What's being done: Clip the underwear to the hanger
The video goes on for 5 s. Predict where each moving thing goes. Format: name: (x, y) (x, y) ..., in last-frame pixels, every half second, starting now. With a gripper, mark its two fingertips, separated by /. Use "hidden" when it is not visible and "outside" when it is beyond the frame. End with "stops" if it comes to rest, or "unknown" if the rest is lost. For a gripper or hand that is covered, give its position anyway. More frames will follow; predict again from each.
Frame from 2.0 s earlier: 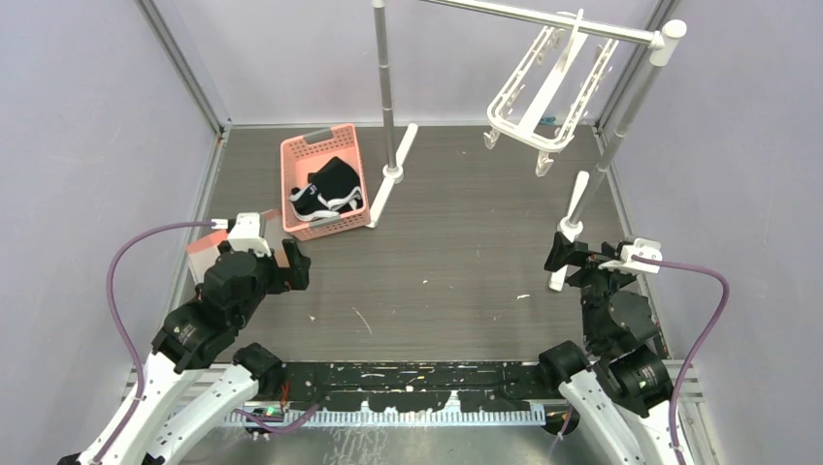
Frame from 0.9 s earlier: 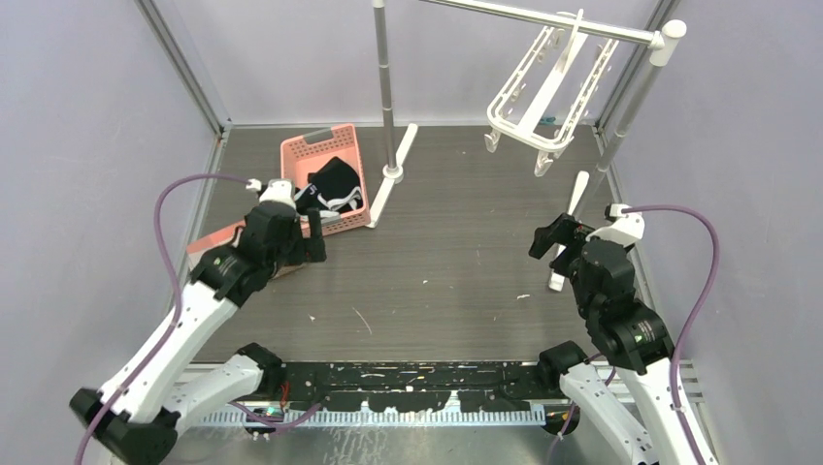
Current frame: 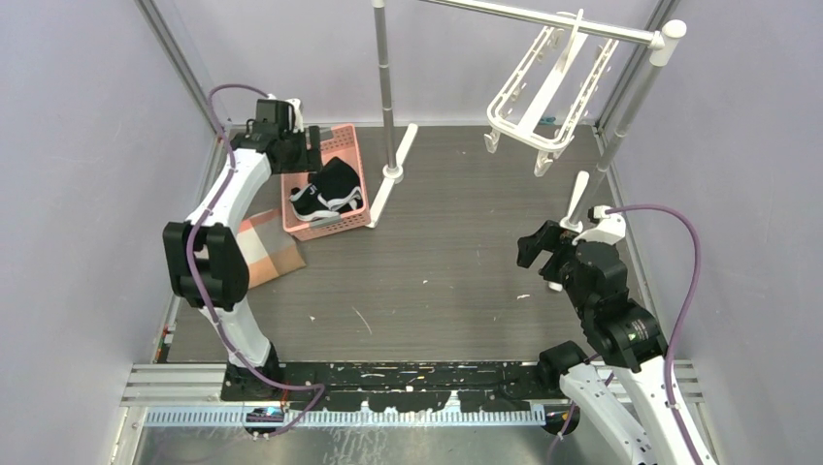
black underwear with white trim: (325, 193) (325, 193) (325, 193) (323, 191) (318, 188) (336, 188) (367, 231) (387, 263) (404, 293) (422, 322) (418, 321)
robot's left gripper: (294, 170)/(323, 168) (299, 179)/(323, 183) (299, 191)/(316, 194) (307, 194)/(308, 194) (298, 166)/(299, 166) (327, 155)/(328, 155) (351, 178)/(352, 179) (407, 268)/(408, 269) (457, 268)/(458, 270) (378, 294)/(379, 295) (361, 298)/(362, 299)
robot's right gripper: (521, 240)/(559, 251) (506, 245)/(545, 252) (502, 247)/(540, 253) (502, 248)/(540, 253) (504, 247)/(542, 253) (510, 241)/(548, 246) (517, 236)/(556, 241) (510, 240)/(547, 239) (518, 236)/(555, 238) (515, 238)/(550, 242) (483, 260)/(513, 267)

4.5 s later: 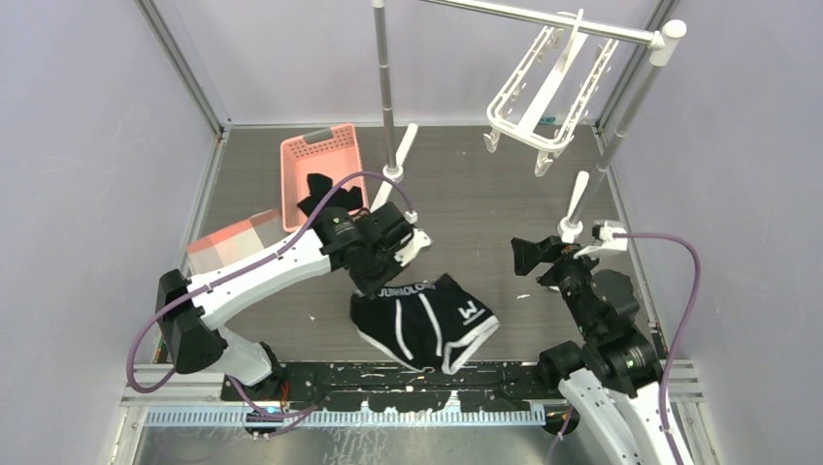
black underwear with white trim: (422, 322) (418, 321) (414, 320) (410, 319) (412, 312) (413, 305) (419, 299) (427, 306) (430, 337) (429, 327) (434, 309)
robot's left gripper: (377, 294)/(378, 295) (361, 298)/(362, 299) (353, 297)/(353, 298) (352, 297)/(353, 298) (352, 297)/(353, 298) (352, 297)/(353, 298) (356, 294)/(357, 295) (358, 309)/(359, 310) (355, 338)/(356, 339) (369, 300)/(370, 301) (385, 276)/(386, 277)
robot's right gripper: (514, 238)/(549, 242) (482, 260)/(512, 268) (443, 270)/(467, 270) (427, 268)/(448, 264) (426, 266)/(437, 264) (441, 265)/(442, 265) (470, 249)/(471, 249) (496, 264)/(497, 263) (510, 291)/(510, 291) (496, 280)/(497, 280) (497, 259)/(498, 259)

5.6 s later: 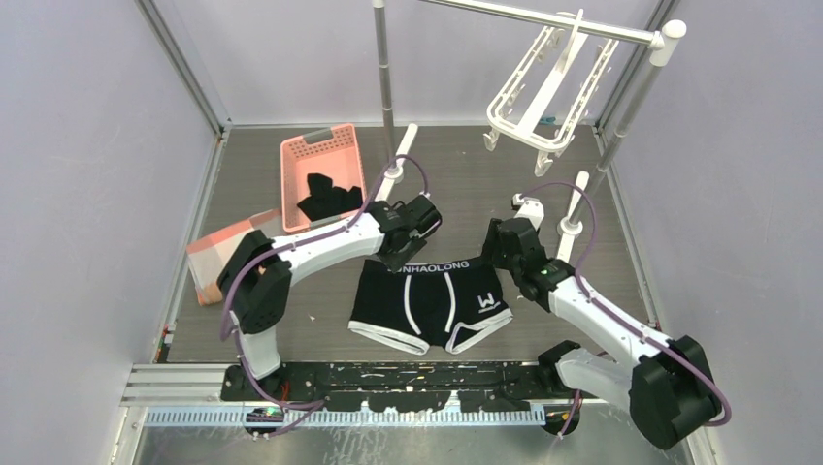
robot's left gripper: (375, 246)/(389, 262) (363, 257)/(383, 268) (350, 254)/(371, 263) (334, 239)/(357, 249) (327, 248)/(350, 255) (328, 250)/(353, 258) (328, 252)/(352, 261) (332, 255)/(355, 264) stops
robot's right gripper: (486, 246)/(509, 250) (486, 237)/(512, 243) (513, 227)/(538, 236) (553, 200)/(587, 204) (559, 172)/(598, 176) (554, 135)/(595, 140) (539, 82)/(583, 86) (545, 78)/(583, 77) (547, 79)/(582, 76) (547, 65)/(574, 62) (551, 53)/(568, 51)

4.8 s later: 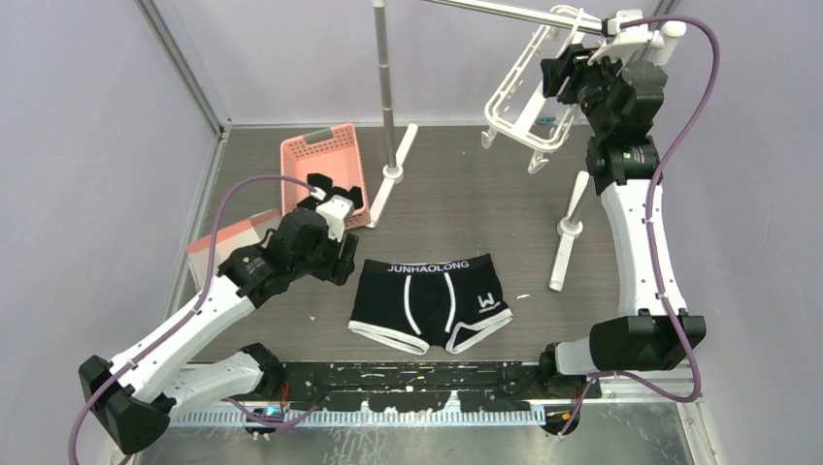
white clip hanger: (549, 81) (551, 82) (549, 80) (549, 78) (551, 75) (553, 71) (554, 74) (552, 87) (534, 125) (478, 186) (462, 204)
robot's left gripper: (329, 255)/(353, 266) (329, 260)/(351, 270) (327, 260)/(350, 271) (327, 260)/(350, 271) (328, 261)/(350, 272) (328, 261)/(350, 272) (326, 257)/(349, 268) (324, 255)/(348, 266) (323, 254)/(347, 265) (316, 254)/(341, 265) (311, 258)/(336, 270)
robot's right gripper: (545, 61)/(570, 58) (555, 51)/(563, 50) (554, 54)/(561, 53) (555, 52)/(563, 51) (558, 47)/(566, 46) (560, 43)/(567, 41) (565, 34)/(572, 32) (562, 54)/(570, 52) (532, 98)/(539, 96) (464, 171)/(471, 169) (462, 182)/(469, 183)

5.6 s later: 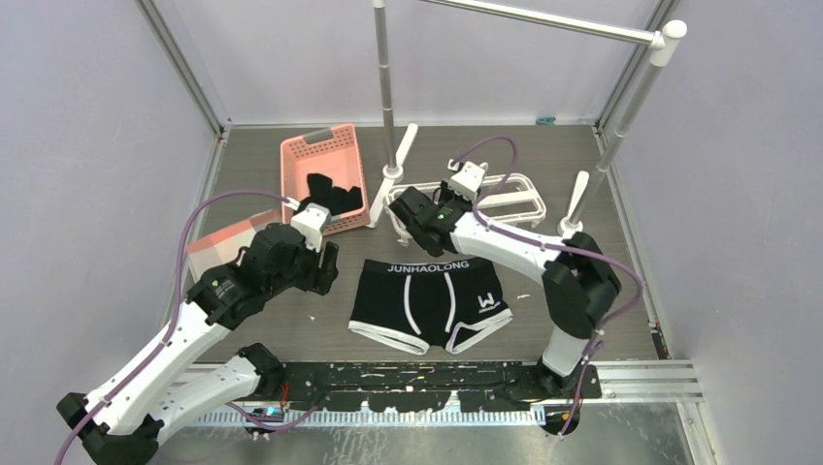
white clip hanger: (465, 206) (461, 214) (457, 223) stops
pink plastic basket: (324, 181) (324, 181) (324, 181) (324, 181) (324, 181) (324, 181) (324, 181) (324, 181) (324, 181) (323, 163) (321, 162)
plain black garment: (328, 198) (328, 198) (328, 198) (328, 198) (328, 198) (328, 198) (328, 198) (328, 198) (328, 198) (327, 180) (325, 177)
robot's left gripper: (311, 260)/(336, 271) (312, 260)/(337, 271) (312, 261)/(337, 272) (313, 261)/(338, 272) (313, 261)/(338, 272) (312, 261)/(337, 272) (318, 268)/(343, 278) (335, 261)/(362, 268) (325, 240)/(351, 238) (318, 204)/(344, 199) (314, 194)/(347, 188)
robot's right gripper: (474, 191)/(479, 194) (470, 210)/(474, 213) (461, 203)/(475, 215) (455, 203)/(478, 218) (435, 198)/(469, 212) (444, 191)/(483, 197) (456, 195)/(494, 196) (463, 225)/(499, 223) (472, 238)/(507, 234) (478, 244)/(513, 240) (479, 247)/(516, 241)

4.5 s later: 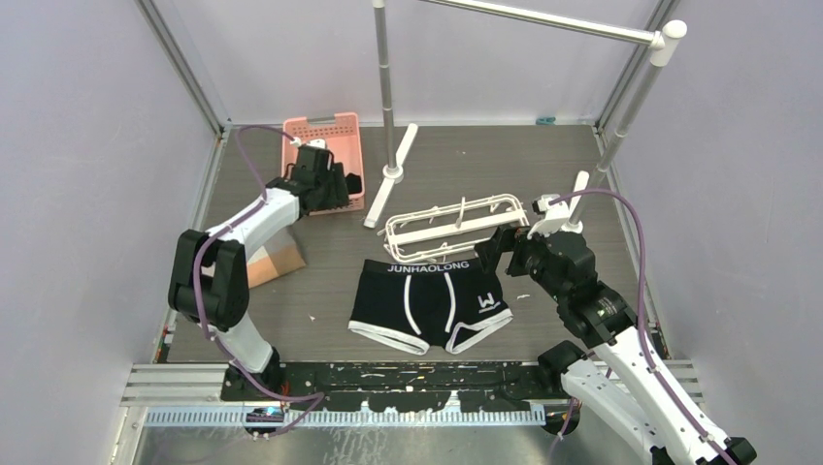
robot's left gripper: (319, 204)/(344, 199) (314, 195)/(347, 189) (307, 211)/(343, 206) (289, 226)/(327, 219) (285, 248)/(323, 241) (276, 255)/(315, 247) stops
robot's right gripper: (477, 244)/(513, 240) (479, 247)/(516, 241) (461, 227)/(496, 212) (467, 229)/(504, 215) (438, 245)/(462, 217) (428, 260)/(438, 223) (418, 262)/(423, 228) (416, 257)/(412, 233) (417, 265)/(413, 246) (415, 268)/(411, 254) (414, 264)/(413, 257)

